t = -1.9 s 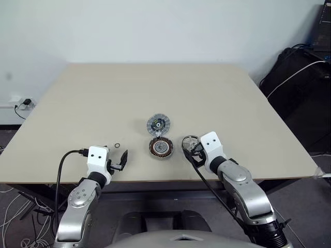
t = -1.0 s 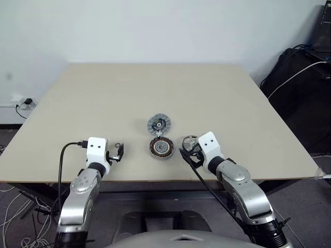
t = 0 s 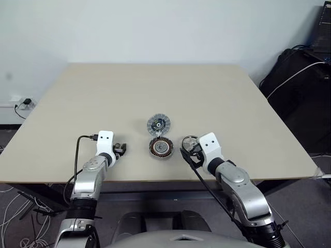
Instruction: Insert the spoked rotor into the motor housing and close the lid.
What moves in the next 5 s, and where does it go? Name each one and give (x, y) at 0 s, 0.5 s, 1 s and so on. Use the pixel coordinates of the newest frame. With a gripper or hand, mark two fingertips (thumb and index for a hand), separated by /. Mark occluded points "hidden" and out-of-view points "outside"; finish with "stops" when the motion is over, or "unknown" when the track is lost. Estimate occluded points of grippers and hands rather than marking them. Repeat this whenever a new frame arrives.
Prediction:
small metal ring: (117, 146) (117, 146) (135, 146) (153, 146) (163, 146) (162, 147) (161, 147) (161, 147) (161, 147) (161, 147) hidden
left gripper: (111, 144)/(125, 144) (115, 146)/(119, 146) (133, 145)/(137, 146) (151, 144)/(155, 146) (160, 142)/(165, 144) (153, 135)/(158, 137) (145, 143)/(149, 145) (141, 150)/(145, 151) (139, 156)/(142, 157) stops
right gripper: (188, 150)/(192, 147) (189, 149)/(192, 146) (190, 149)/(194, 147) (191, 150)/(195, 147) (191, 150)/(195, 147) (188, 147)/(192, 145) (178, 144)/(182, 142) (167, 142)/(170, 141) (158, 142)/(161, 140) (158, 145)/(161, 143) (158, 148)/(161, 147)

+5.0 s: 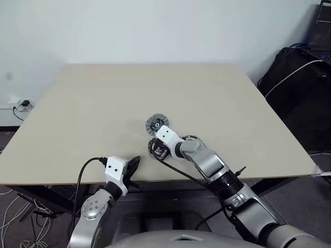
spoked rotor: (192, 145) (192, 145) (192, 145) (192, 145) (192, 145) (192, 145) (188, 142) (180, 138) (172, 137) (163, 144) (158, 146)
left gripper: (137, 156)/(140, 157) (137, 156)/(140, 157) (137, 157)/(140, 157) (137, 157)/(140, 158) (136, 158)/(139, 159) (135, 159)/(138, 160) (134, 160)/(137, 160) (133, 161)/(136, 161) (132, 162)/(135, 163) stops
right gripper: (158, 148)/(161, 147) (173, 146)/(175, 144) (187, 145)/(189, 142) (201, 143)/(202, 139) (199, 144)/(200, 141) (198, 145)/(198, 142) (195, 146)/(196, 143) (189, 143)/(188, 140) (181, 142)/(181, 140) (171, 147)/(171, 144) (167, 148)/(166, 146)

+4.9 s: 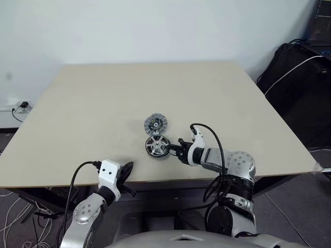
right gripper: (167, 148)/(167, 146) (167, 148)/(166, 145) (166, 147)/(166, 145) (167, 146)/(167, 143) (169, 138)/(169, 135) (166, 138)/(167, 136) (161, 140)/(163, 138) (158, 142)/(161, 140) (160, 148)/(162, 143) (161, 152)/(162, 145) (162, 153)/(163, 144)

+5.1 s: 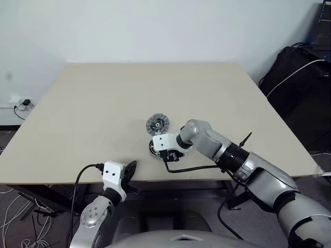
spoked rotor: (160, 147) (161, 147) (169, 144) (178, 147) (170, 148) (169, 148) (165, 149) (165, 148) (167, 147) hidden hidden
motor housing with copper coils: (161, 148) (161, 148) (169, 146) (178, 150) (171, 150) (169, 150) (165, 151) (165, 150) (167, 148) (167, 147) (170, 147)
round grey motor lid: (158, 125) (159, 125) (176, 123) (197, 133) (193, 138) (190, 137) hidden hidden (172, 125) (174, 125) (176, 125)
right gripper: (162, 153)/(164, 144) (164, 157)/(167, 139) (168, 153)/(172, 135) (172, 154)/(178, 139) (161, 151)/(165, 141) (160, 149)/(163, 141) (156, 144)/(158, 140) (147, 142)/(147, 139) (147, 143)/(148, 139) (158, 150)/(160, 141) (168, 154)/(169, 140)
human hand: outside outside outside outside outside outside (199, 157)/(189, 142) (197, 145)/(190, 133) (232, 182)/(222, 173) outside outside

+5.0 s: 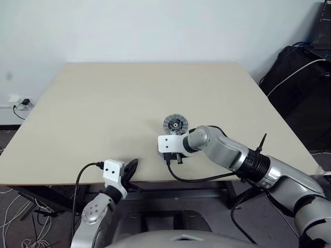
spoked rotor: hidden (170, 146) (170, 146) (171, 146) (173, 148) (174, 153) (170, 152) (165, 151) (164, 150) (164, 150) hidden
motor housing with copper coils: (170, 147) (170, 147) (170, 147) (171, 147) (173, 149) (173, 154) (170, 153) (165, 152) stops
round grey motor lid: (176, 125) (176, 125) (177, 126) (178, 126) (187, 132) (195, 142) hidden hidden (186, 143) (185, 143) (179, 145)
left gripper: (135, 159)/(138, 159) (134, 160)/(138, 160) (134, 160)/(138, 161) (134, 161)/(137, 161) (134, 161)/(138, 161) (135, 160)/(138, 161) (135, 160)/(138, 160) (134, 162)/(137, 162) (135, 153)/(138, 153) (134, 145)/(137, 146) (133, 145)/(137, 146)
right gripper: (168, 154)/(169, 140) (171, 154)/(173, 139) (173, 157)/(175, 141) (173, 157)/(175, 138) (172, 159)/(175, 140) (169, 163)/(176, 145) (159, 157)/(167, 140) (145, 147)/(155, 131) (180, 111)/(200, 104) (208, 137)/(232, 131) (198, 148)/(218, 141)

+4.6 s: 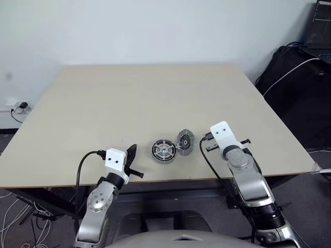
round grey motor lid: (185, 143) (178, 146) (170, 149) (164, 152) stops
left gripper: (133, 144)/(137, 145) (133, 146)/(137, 146) (133, 147)/(137, 148) (133, 149)/(137, 149) (136, 149)/(139, 150) (138, 149)/(141, 150) (140, 150)/(143, 151) (141, 150)/(144, 151) stops
right gripper: (213, 145)/(236, 139) (194, 149)/(214, 141) (175, 153)/(191, 143) (160, 157)/(173, 145) (159, 156)/(170, 142) (158, 156)/(167, 139) (159, 156)/(167, 140) (160, 156)/(167, 140) stops

